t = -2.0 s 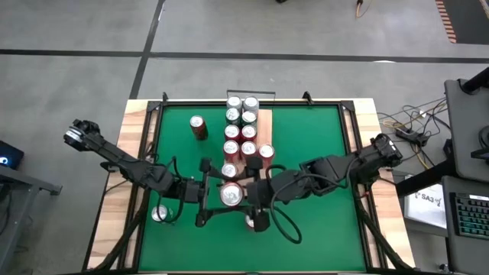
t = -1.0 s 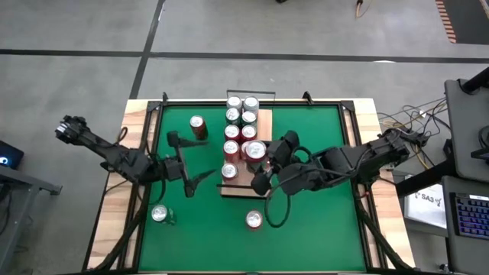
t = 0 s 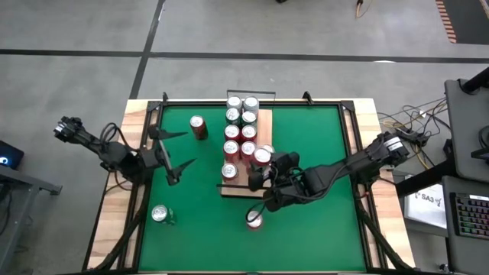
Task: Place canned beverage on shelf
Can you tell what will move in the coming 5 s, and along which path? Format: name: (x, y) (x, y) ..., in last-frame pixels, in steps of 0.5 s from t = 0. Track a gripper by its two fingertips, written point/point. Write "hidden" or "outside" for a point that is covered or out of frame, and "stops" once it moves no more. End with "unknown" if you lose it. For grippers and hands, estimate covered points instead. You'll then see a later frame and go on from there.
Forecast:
red soda can: (260, 160) (263, 161) (266, 163) (269, 165) (268, 166) (267, 168) (271, 169) (275, 171) (274, 171) (271, 172) (270, 173)
robot's right gripper: (251, 159)/(265, 152) (253, 163)/(266, 155) (257, 167)/(270, 157) (263, 165)/(276, 157) (262, 167)/(274, 159) (260, 168)/(272, 160) (269, 169)/(279, 156) (270, 175)/(277, 162) (268, 174)/(276, 161) (264, 176)/(271, 164) (263, 178)/(270, 164)

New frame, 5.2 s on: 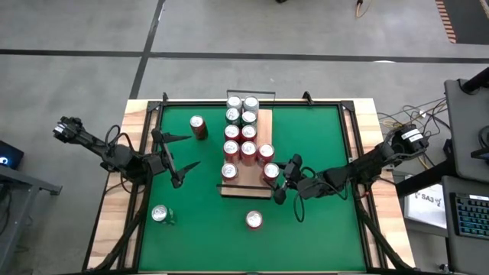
robot's right gripper: (263, 178)/(270, 164) (262, 178)/(270, 163) (263, 176)/(271, 161) (272, 167)/(278, 157) (284, 166)/(284, 166) (277, 172)/(277, 172) (274, 173)/(274, 173) (261, 165)/(261, 165) (258, 170)/(258, 170) (256, 168)/(256, 168) (255, 163)/(255, 163)

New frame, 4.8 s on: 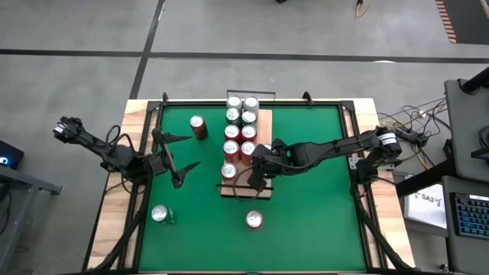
red soda can: hidden (261, 173) (260, 173) (254, 176) (251, 176) hidden hidden hidden hidden hidden hidden
robot's right gripper: (256, 164)/(256, 164) (270, 159)/(270, 159) (269, 167)/(269, 167) (263, 175)/(263, 175) (259, 167)/(259, 167) (247, 168)/(247, 168) stops

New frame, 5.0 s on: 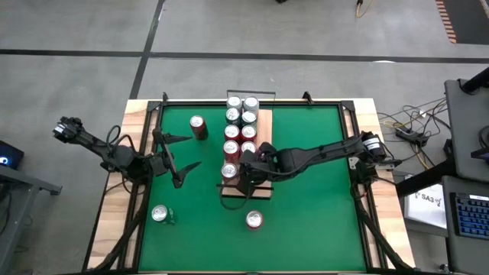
robot's left gripper: (192, 139)/(200, 162) (192, 139)/(200, 162) (192, 139)/(200, 162) (192, 139)/(200, 162) (192, 139)/(200, 162) (192, 139)/(200, 162) (194, 139)/(202, 163) (195, 133)/(204, 155) (192, 123)/(203, 142) (199, 114)/(208, 131) (193, 113)/(205, 126)
robot's right gripper: (245, 167)/(245, 167) (261, 163)/(261, 163) (260, 169)/(260, 169) (258, 174)/(258, 174) (256, 175)/(256, 175) (257, 175)/(257, 175) (259, 171)/(259, 171) (266, 178)/(266, 178) (269, 174)/(269, 174) (270, 167)/(270, 167) (272, 165)/(272, 165)

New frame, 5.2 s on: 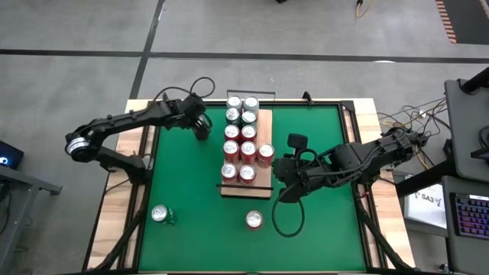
red soda can: (199, 128) (201, 128) (199, 128) (199, 131) (209, 150) (218, 161) (223, 163) (223, 162) (224, 158) (234, 142) (254, 125)
robot's left gripper: (193, 115)/(205, 127) (192, 116)/(204, 128) (192, 121)/(201, 130) (190, 122)/(200, 133) (198, 139)/(205, 154) (210, 152)/(216, 169) (213, 152)/(220, 170) (214, 153)/(221, 171) (214, 149)/(222, 173) (207, 138)/(215, 161) (202, 132)/(212, 154)
robot's right gripper: (272, 165)/(272, 165) (272, 165)/(272, 165) (273, 167)/(273, 167) (262, 163)/(262, 163) (243, 166)/(243, 163) (231, 176)/(233, 161) (227, 178)/(230, 158) (218, 176)/(221, 154) (218, 173)/(220, 155) (233, 153)/(235, 135) (253, 130)/(257, 114)

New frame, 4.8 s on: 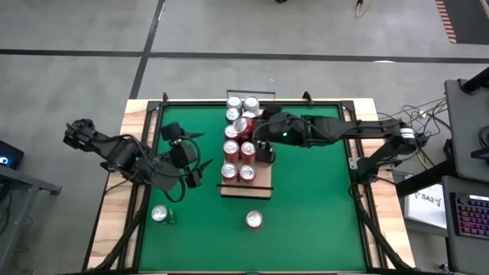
red soda can: (246, 127) (266, 122) (278, 120) (279, 121) (276, 122) (275, 124) (275, 125) (276, 128) (276, 131) (270, 133) (270, 134)
robot's left gripper: (204, 135)/(213, 158) (208, 141)/(215, 164) (212, 150)/(214, 174) (209, 138)/(214, 160) (205, 133)/(212, 154) (206, 133)/(212, 155) (207, 136)/(214, 155) (211, 152)/(213, 160) (218, 153)/(218, 153) stops
robot's right gripper: (245, 138)/(249, 121) (264, 124)/(270, 110) (269, 129)/(275, 116) (272, 127)/(278, 116) (265, 127)/(272, 117) (262, 131)/(269, 120) (268, 130)/(274, 119) (273, 134)/(278, 122) (269, 137)/(274, 126) (264, 138)/(268, 127) (263, 140)/(268, 128)

